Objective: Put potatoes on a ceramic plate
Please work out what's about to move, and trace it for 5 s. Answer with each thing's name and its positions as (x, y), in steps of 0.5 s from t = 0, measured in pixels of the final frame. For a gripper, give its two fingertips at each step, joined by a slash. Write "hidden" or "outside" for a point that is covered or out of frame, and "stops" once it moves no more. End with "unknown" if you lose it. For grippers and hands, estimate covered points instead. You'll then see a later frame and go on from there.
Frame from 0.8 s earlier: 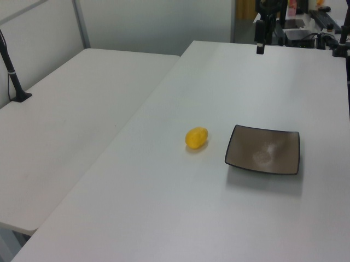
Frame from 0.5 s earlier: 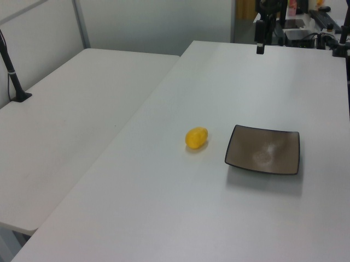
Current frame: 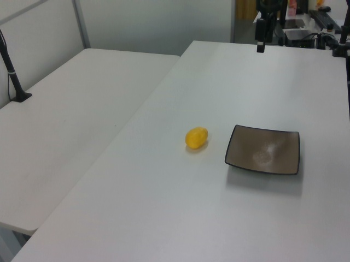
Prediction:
yellow potato: (196, 138) (196, 138) (196, 138) (196, 138) (196, 138) (196, 138) (196, 138) (196, 138) (195, 138) (192, 137) (189, 132)
gripper: (269, 43)/(261, 53) (269, 43)/(259, 52) (264, 50)/(248, 58) (246, 60)/(224, 63) (233, 78)/(208, 74) (225, 107)/(200, 101) (218, 126)/(194, 118) (213, 136)/(190, 128) (210, 140)/(187, 132) (199, 139)/(183, 134) (198, 138)/(181, 132)

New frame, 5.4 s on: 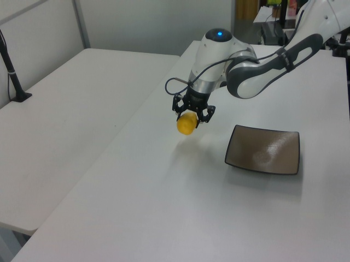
yellow potato: (187, 123) (196, 111) (217, 111) (240, 124) (257, 145) (267, 147) (263, 146) stops
gripper: (196, 126)/(179, 120) (204, 115)/(187, 109) (226, 110)/(207, 109) (244, 120)/(226, 125) (252, 124)/(227, 132) (251, 123)/(227, 132) (252, 113)/(235, 127) (264, 86)/(258, 101) (274, 60)/(269, 71) (276, 53)/(269, 62) (273, 54)/(265, 64)

